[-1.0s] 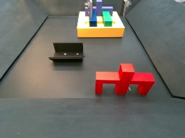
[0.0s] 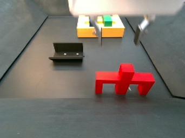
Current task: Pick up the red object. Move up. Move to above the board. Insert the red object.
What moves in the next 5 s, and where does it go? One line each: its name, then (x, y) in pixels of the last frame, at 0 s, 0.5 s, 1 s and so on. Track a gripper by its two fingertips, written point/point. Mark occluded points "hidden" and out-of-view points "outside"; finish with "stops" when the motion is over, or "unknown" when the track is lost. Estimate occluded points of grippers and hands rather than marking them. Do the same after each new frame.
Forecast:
red three-legged block: (125, 79) (125, 79) (125, 79) (125, 79) (126, 76) (128, 70) (131, 59) (134, 47) (141, 24) hidden hidden
gripper: (100, 42)/(133, 41) (104, 63)/(137, 63) (110, 72)/(141, 72) (110, 73)/(141, 73) (117, 70)/(131, 70) (118, 67)/(133, 67) (118, 66)/(131, 66) (120, 54)/(136, 54) (134, 3)/(156, 3) outside outside

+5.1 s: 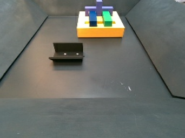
red three-legged block: hidden hidden hidden (98, 0) (100, 4) (100, 5) (100, 7) (100, 9) (101, 11) stops
gripper: outside outside outside outside outside outside outside outside (97, 3)/(104, 4) (97, 5)/(105, 5) (97, 5)/(105, 5)

